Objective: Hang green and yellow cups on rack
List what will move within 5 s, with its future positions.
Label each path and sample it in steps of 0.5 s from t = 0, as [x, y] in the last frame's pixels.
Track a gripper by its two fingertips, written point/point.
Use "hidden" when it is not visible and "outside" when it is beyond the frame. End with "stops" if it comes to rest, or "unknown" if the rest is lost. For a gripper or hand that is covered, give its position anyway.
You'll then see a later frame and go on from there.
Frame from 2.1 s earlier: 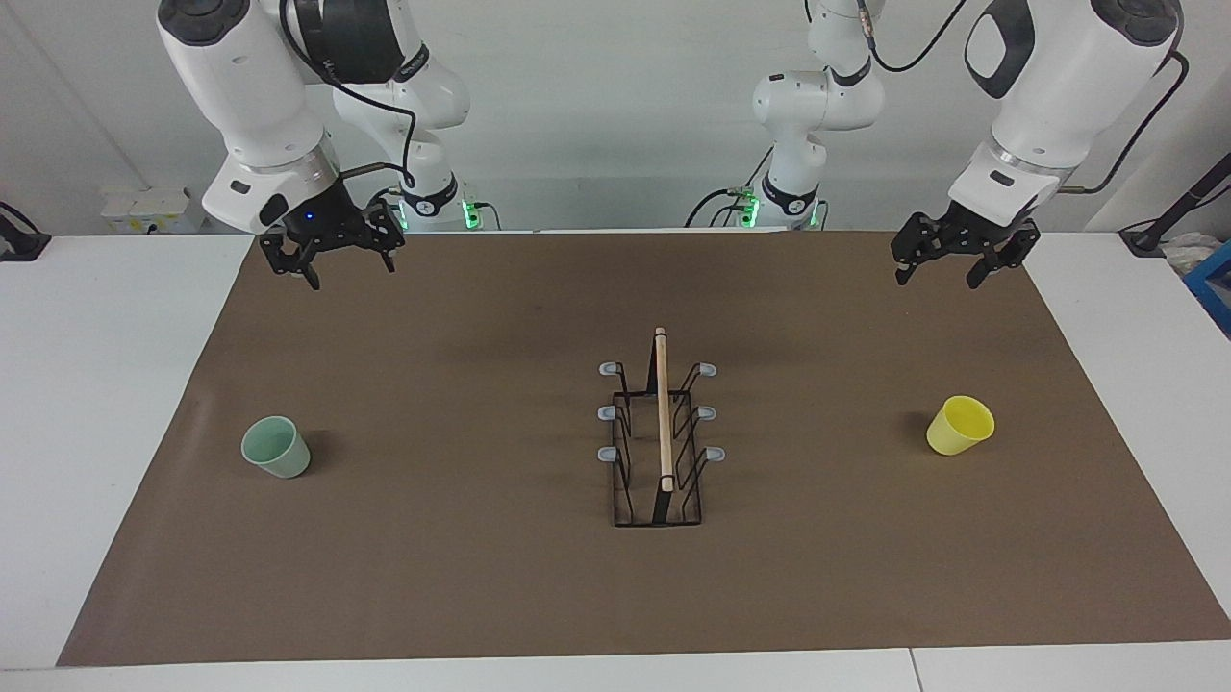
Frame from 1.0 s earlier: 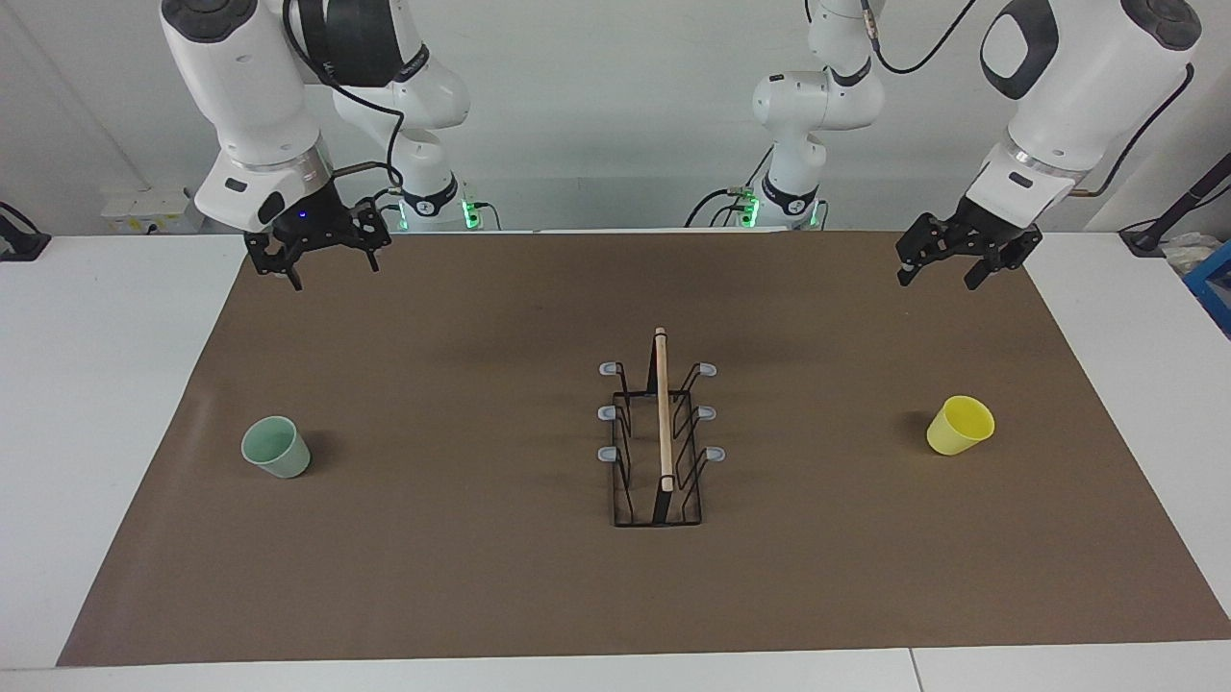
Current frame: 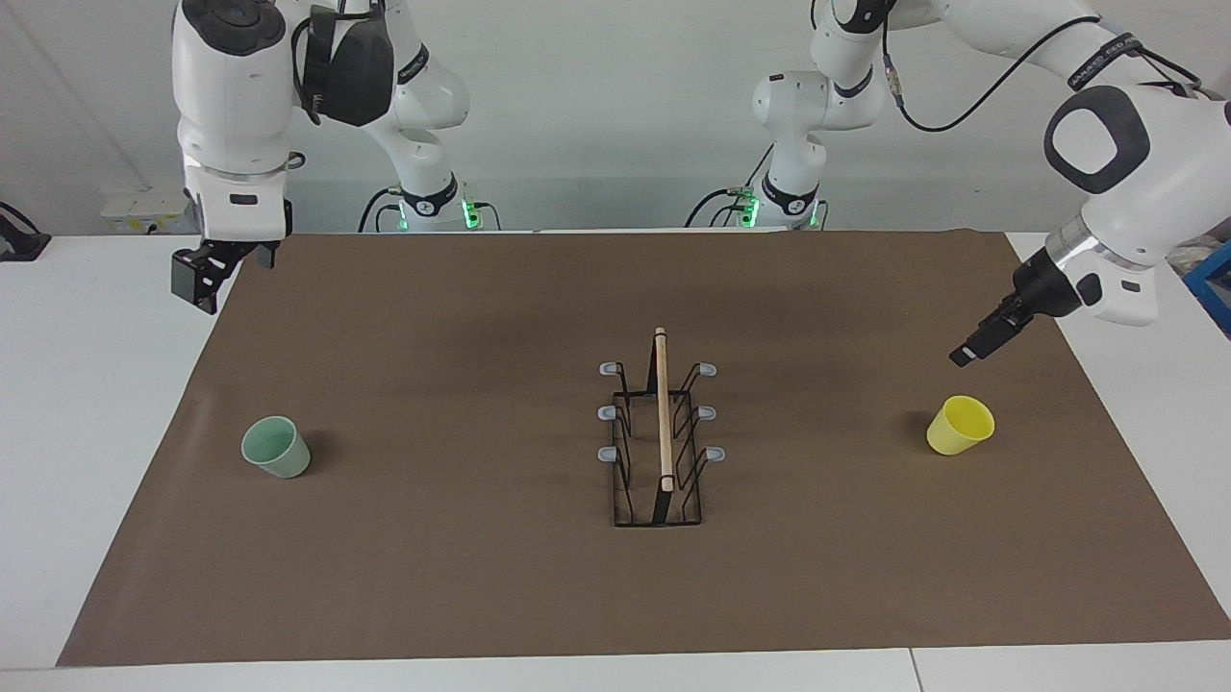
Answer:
green cup: [275, 446] [275, 446] [275, 446] [275, 446] [275, 446] [275, 446] [274, 445] [273, 444] [268, 442] [269, 415] [320, 382]
yellow cup: [960, 425] [960, 425] [960, 425] [960, 425] [960, 425] [960, 425] [957, 427] [952, 431] [959, 434] [945, 411] [918, 394]
robot's left gripper: [973, 370]/[991, 336] [1001, 418]/[1000, 375] [1033, 449]/[1019, 403] [1032, 456]/[1010, 411] [1015, 448]/[981, 406] [992, 446]/[951, 407] [976, 459]/[930, 423] [964, 467]/[921, 433] [967, 471]/[933, 445] [959, 451]/[934, 423] [938, 426]/[931, 400]
robot's right gripper: [204, 308]/[255, 265] [196, 315]/[236, 270] [227, 369]/[228, 316] [290, 444]/[282, 392] [312, 470]/[306, 420] [312, 469]/[309, 421] [298, 470]/[292, 424] [274, 477]/[267, 431] [267, 474]/[261, 440] [265, 448]/[271, 413] [288, 392]/[313, 362]

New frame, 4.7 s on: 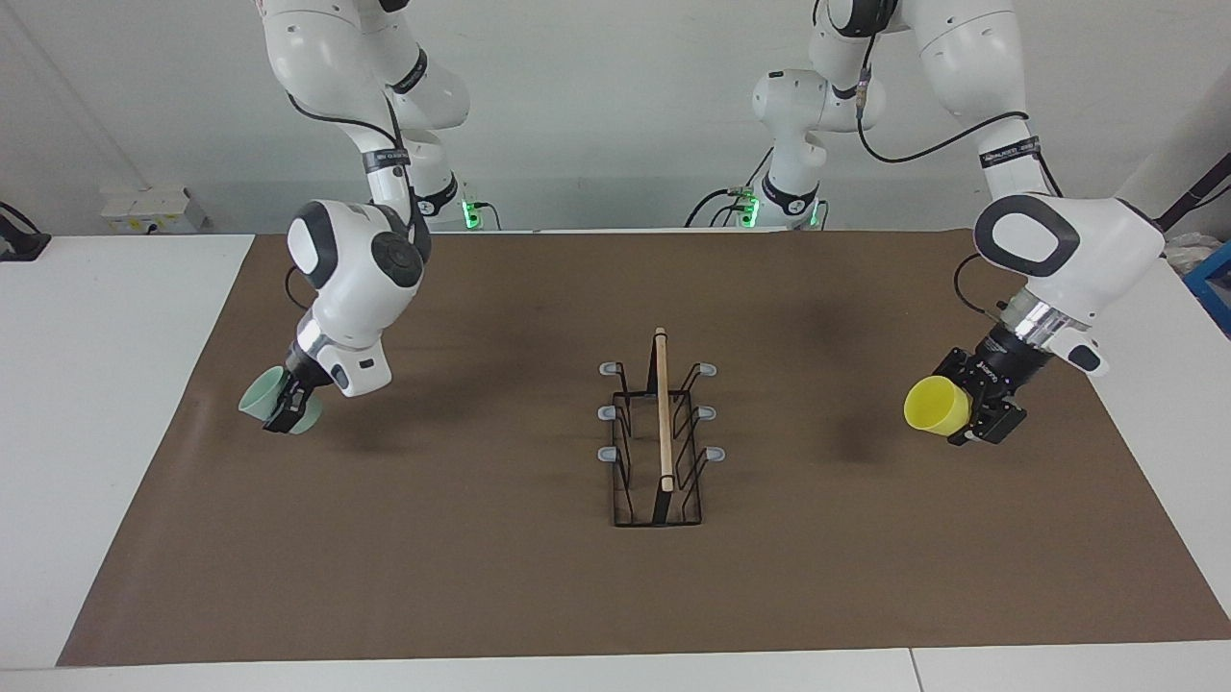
green cup: [279, 402] [340, 372] [393, 343] [411, 321] [445, 315] [498, 310] [553, 321] [573, 338] [593, 347] [604, 360] [612, 375]
yellow cup: [939, 406] [907, 388] [883, 375] [885, 375] [883, 375] [879, 375] [873, 375] [863, 375] [847, 375] [806, 372] [759, 368]
robot's left gripper: [955, 445]/[933, 418] [928, 417]/[927, 392] [881, 411]/[893, 386] [885, 412]/[899, 387] [884, 412]/[899, 387] [876, 411]/[892, 387] [873, 411]/[889, 387] [865, 411]/[881, 387] [845, 411]/[862, 388] [802, 408]/[824, 389] [757, 402]/[780, 384]
robot's right gripper: [269, 428]/[281, 394] [306, 386]/[334, 356] [389, 369]/[418, 336] [409, 355]/[436, 317] [425, 338]/[455, 298] [535, 336]/[566, 298] [558, 357]/[588, 321] [585, 367]/[615, 333] [595, 372]/[623, 339] [607, 389]/[633, 357] [612, 400]/[636, 368]

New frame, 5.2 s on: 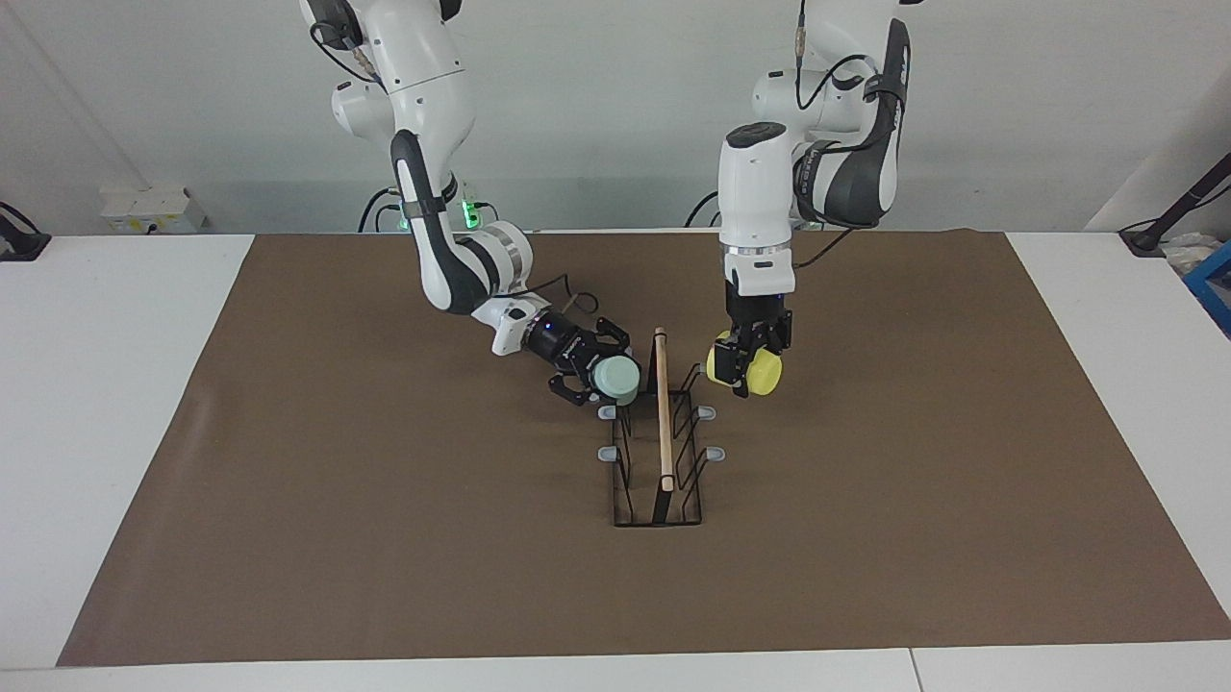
yellow cup: [744, 367] [734, 366] [716, 361] [708, 364] [698, 386] stops
robot's left gripper: [744, 399]/[768, 382] [737, 399]/[761, 382] [716, 392]/[740, 376] [704, 388]/[737, 367] [709, 386]/[745, 363] [729, 391]/[764, 366] [758, 392]/[800, 364] [836, 383]/[887, 362] [900, 360]/[960, 351] [938, 343]/[1004, 343] [946, 334]/[1012, 342]
robot's right gripper: [617, 403]/[640, 371] [608, 408]/[639, 368] [592, 407]/[629, 367] [586, 386]/[626, 347] [583, 381]/[624, 341] [534, 394]/[575, 354] [471, 398]/[502, 352] [362, 365]/[392, 315] [271, 284]/[303, 227] [307, 203]/[354, 145] [384, 193]/[444, 151]

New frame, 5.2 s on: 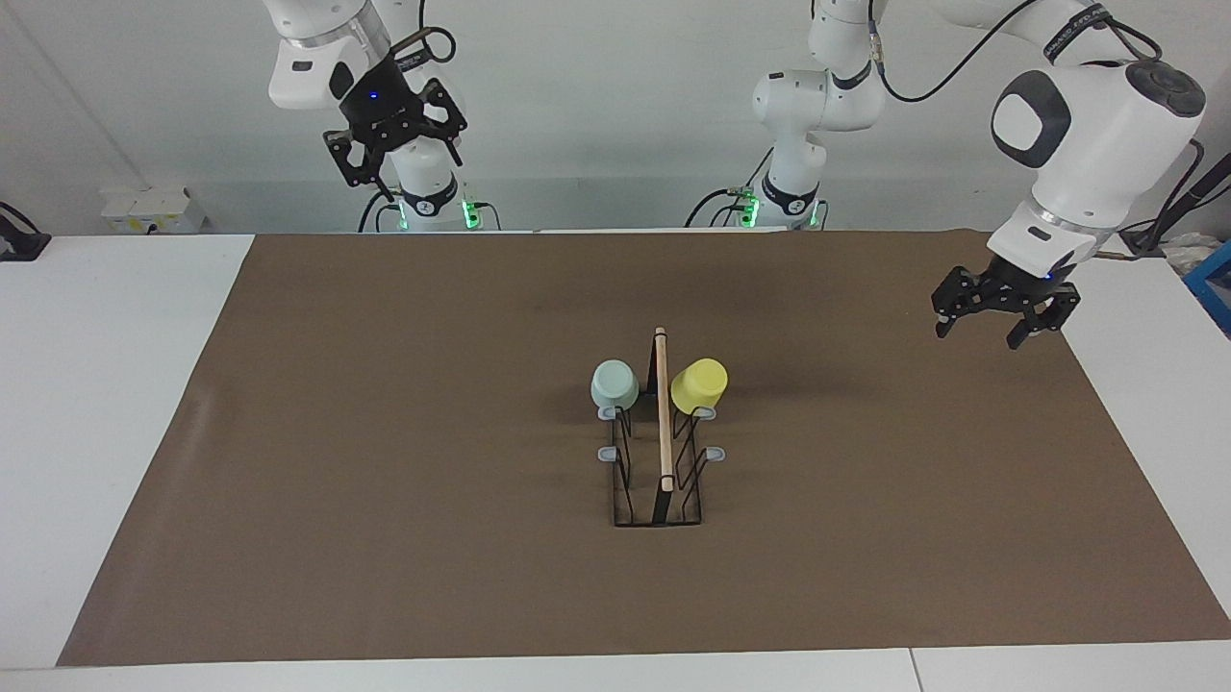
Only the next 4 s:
robot's left gripper: [945, 333]/[1011, 342] [941, 333]/[1006, 344] [942, 333]/[1006, 342] [937, 302]/[1003, 308] [928, 275]/[995, 279] stops
robot's right gripper: [393, 197]/[454, 165] [370, 267]/[431, 249] [362, 282]/[423, 266] [351, 291]/[411, 276] [329, 300]/[391, 288] [317, 305]/[381, 292] [289, 317]/[355, 306] stops

